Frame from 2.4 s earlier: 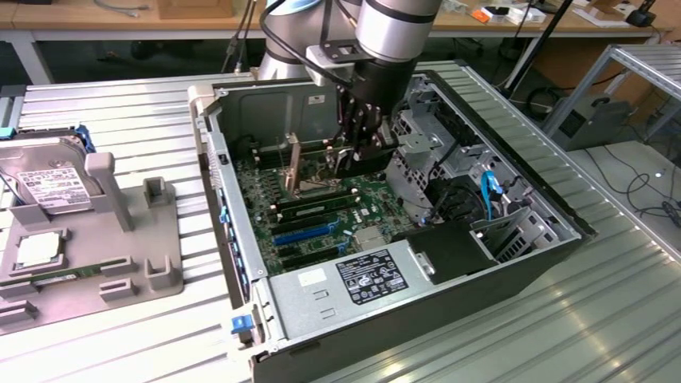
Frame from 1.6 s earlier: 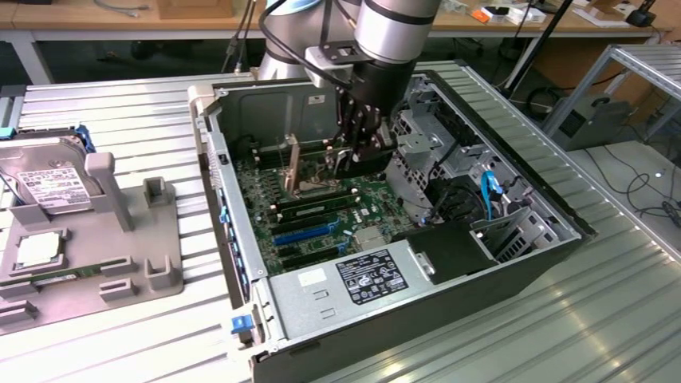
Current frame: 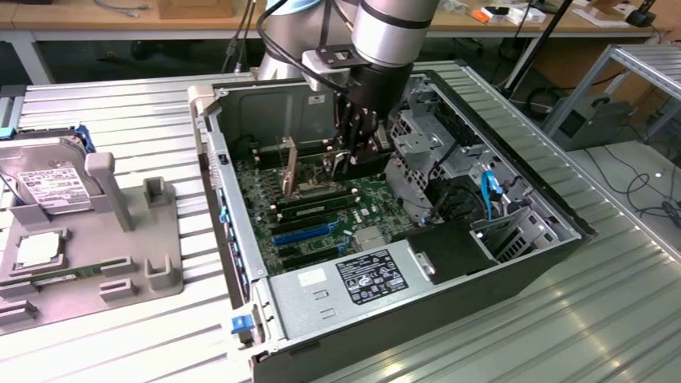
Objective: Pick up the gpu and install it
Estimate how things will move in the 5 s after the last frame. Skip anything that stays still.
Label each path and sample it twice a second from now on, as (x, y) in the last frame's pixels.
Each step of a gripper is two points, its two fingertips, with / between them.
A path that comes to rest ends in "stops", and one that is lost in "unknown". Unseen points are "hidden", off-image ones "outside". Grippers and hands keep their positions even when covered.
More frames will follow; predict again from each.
graphics card with metal bracket: (337, 163) (337, 164) (336, 164) (335, 165) (334, 166) (332, 168) (331, 169) (330, 170) (329, 171) (326, 173) (324, 176)
gripper: (344, 160)/(349, 169) (344, 161)/(348, 169) (343, 162)/(347, 170) (341, 163)/(346, 171) (340, 164)/(345, 172) (339, 165)/(344, 173) (338, 166)/(342, 174) (336, 167)/(340, 175) (335, 167)/(339, 175) (333, 168)/(337, 176) (329, 172)/(333, 180)

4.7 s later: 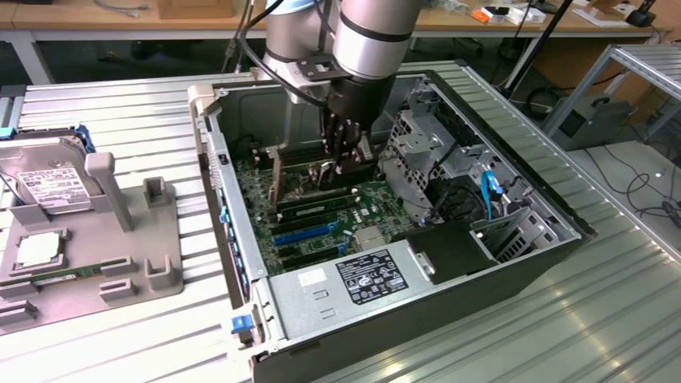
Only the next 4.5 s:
graphics card with metal bracket: (326, 173) (323, 177) (322, 180) (320, 181) (317, 185) (312, 191) (309, 198) (307, 203) (305, 208) (303, 212)
gripper: (331, 169)/(335, 178) (328, 173)/(333, 182) (328, 177)/(332, 185) (327, 180)/(331, 188) (325, 182)/(329, 191) (317, 187)/(321, 195) (316, 196)/(320, 205) (315, 202)/(319, 211) (311, 205)/(315, 214) (310, 208)/(314, 217)

